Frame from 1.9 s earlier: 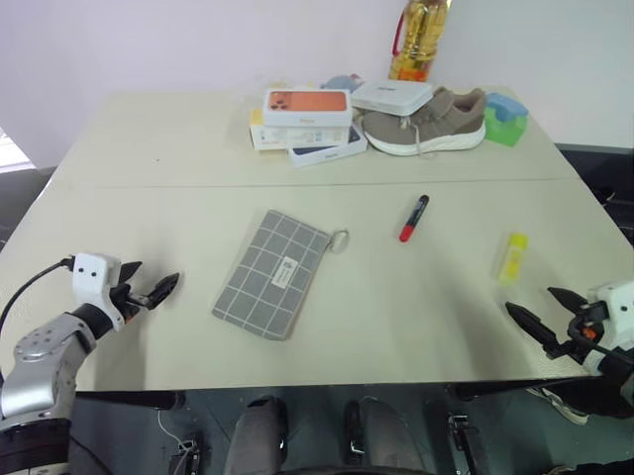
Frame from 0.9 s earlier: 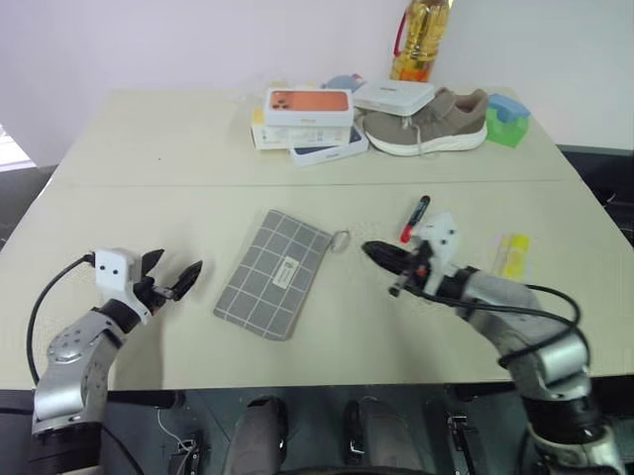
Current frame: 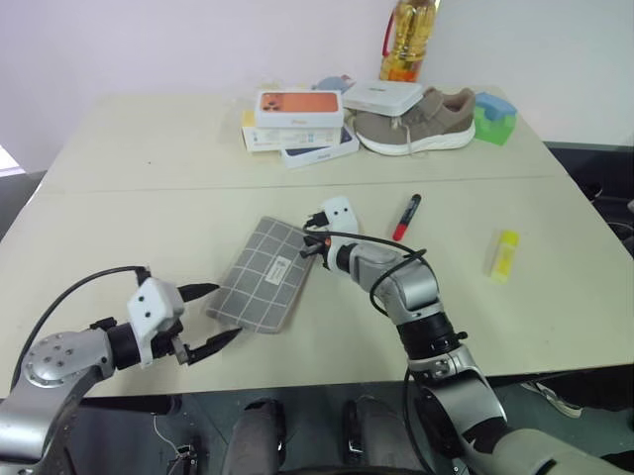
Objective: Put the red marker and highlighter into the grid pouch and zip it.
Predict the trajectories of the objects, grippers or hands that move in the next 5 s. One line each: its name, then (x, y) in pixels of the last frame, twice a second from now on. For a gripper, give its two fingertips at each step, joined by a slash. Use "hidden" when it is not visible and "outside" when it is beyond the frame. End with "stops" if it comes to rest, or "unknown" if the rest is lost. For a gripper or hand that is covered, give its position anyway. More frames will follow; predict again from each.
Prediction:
gray grid zipper pouch: (265, 276) (265, 276) (263, 269) (267, 255) (288, 252) (296, 255) (298, 252) (305, 239) (318, 231) (315, 224) (301, 215)
left gripper: (220, 286)/(243, 329) (256, 295)/(268, 338) (268, 295)/(269, 318) (268, 277)/(263, 289) (283, 274)/(276, 288) (288, 278)/(282, 293) (289, 274)/(283, 288) (293, 259)/(290, 271) (290, 244)/(301, 250) (286, 240)/(300, 244) (280, 237)/(290, 243)
right gripper: (311, 243)/(317, 238) (310, 244)/(316, 239) (310, 246)/(317, 240) (324, 242)/(348, 231) (341, 243)/(374, 228) (353, 237)/(364, 231) (347, 242)/(351, 236) (323, 258)/(326, 253) (308, 273)/(311, 267) (338, 254)/(346, 249) (392, 218)/(407, 216)

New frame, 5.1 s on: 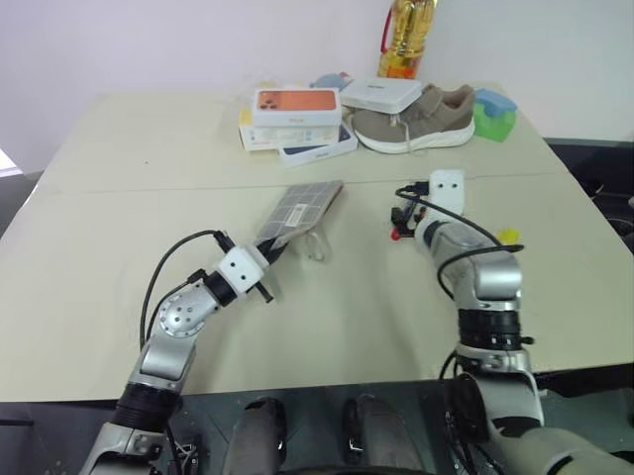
gray grid zipper pouch: (298, 214) (295, 216) (314, 210) (323, 222) (323, 227) (325, 227) (325, 226) (327, 224) (322, 227) (299, 228) (306, 236)
red and black marker: (407, 217) (415, 210) (392, 203) (383, 215) (384, 222) (389, 223) (397, 217) (391, 219) (382, 227) (379, 230) (382, 235)
left gripper: (278, 237)/(288, 242) (277, 238)/(288, 244) (283, 233)/(299, 235) (287, 245)/(305, 248) (286, 249)/(304, 252) (287, 249)/(304, 252) (288, 248)/(306, 251) (292, 249)/(310, 253) (285, 250)/(303, 253) (259, 254)/(277, 255) (263, 252)/(284, 254)
right gripper: (402, 211)/(419, 209) (411, 212)/(422, 210) (399, 219)/(409, 209) (393, 229)/(403, 216) (394, 236)/(404, 223) (399, 237)/(408, 225) (407, 232)/(417, 220) (401, 233)/(410, 221) (393, 239)/(400, 226) (392, 242)/(399, 229) (394, 247)/(402, 234)

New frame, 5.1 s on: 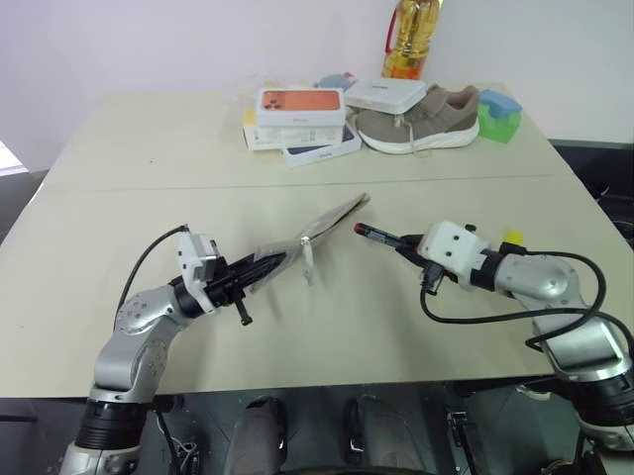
gray grid zipper pouch: (309, 237) (314, 241) (315, 242) (316, 243) (317, 245) (324, 251) (333, 257) (336, 255) (345, 248) (358, 241) (366, 234)
red and black marker: (382, 237) (395, 226) (394, 227) (385, 235) (380, 236) (372, 245) (356, 261) (361, 251) (369, 242) (380, 236) (387, 231)
yellow highlighter: (509, 255) (509, 255) (509, 255) (509, 255) (509, 255) (509, 255) (509, 255) (509, 255) (506, 253) (502, 249) (485, 241)
left gripper: (266, 251)/(287, 253) (266, 257)/(287, 260) (267, 261)/(287, 264) (271, 266)/(290, 270) (272, 270)/(292, 275) (276, 276)/(296, 283) (282, 278)/(301, 287) (282, 272)/(301, 283) (292, 264)/(311, 273) (304, 253)/(322, 260) (310, 243)/(328, 248)
right gripper: (394, 248)/(402, 236) (409, 239)/(417, 225) (408, 239)/(416, 225) (398, 246)/(404, 233) (394, 247)/(399, 232) (385, 253)/(389, 239) (362, 276)/(365, 251) (361, 297)/(364, 241) (408, 274)/(414, 238) (454, 266)/(468, 246) (481, 255)/(500, 247)

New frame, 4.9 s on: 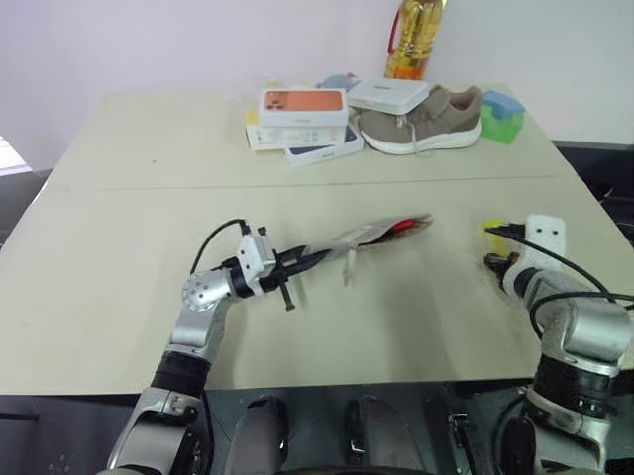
gray grid zipper pouch: (369, 235) (354, 230) (354, 229) (354, 228) (357, 232) (357, 237) (362, 252) (371, 254) (375, 233) (378, 223) (375, 233)
red and black marker: (389, 232) (377, 229) (376, 223) (376, 222) (377, 227) hidden hidden hidden hidden (391, 215) hidden
yellow highlighter: (498, 246) (434, 222) (428, 237) (429, 241) (429, 240) (428, 249) (417, 263) (398, 273) hidden hidden hidden
left gripper: (313, 244)/(332, 249) (296, 238)/(315, 242) (296, 239)/(315, 243) (297, 242)/(316, 246) (300, 248)/(319, 254) (301, 253)/(319, 261) (310, 266)/(325, 276) (319, 264)/(332, 274) (322, 243)/(339, 250) (322, 233)/(341, 237) (312, 242)/(333, 247)
right gripper: (491, 259)/(511, 253) (439, 239)/(453, 224) (434, 255)/(447, 238) (435, 260)/(448, 242) (435, 259)/(448, 241) (435, 266)/(445, 248) (425, 275)/(433, 257) (394, 276)/(402, 255) (367, 266)/(388, 242) (359, 243)/(387, 225) (436, 227)/(443, 220)

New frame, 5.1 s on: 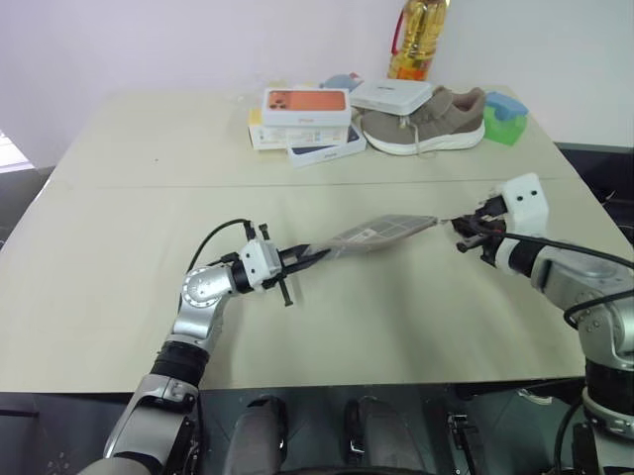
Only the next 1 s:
gray grid zipper pouch: (374, 235) (343, 243) (335, 246)
left gripper: (310, 244)/(331, 249) (278, 221)/(296, 258) (200, 240)/(231, 248)
right gripper: (452, 224)/(454, 219) (433, 267)/(463, 245) (452, 266)/(483, 249)

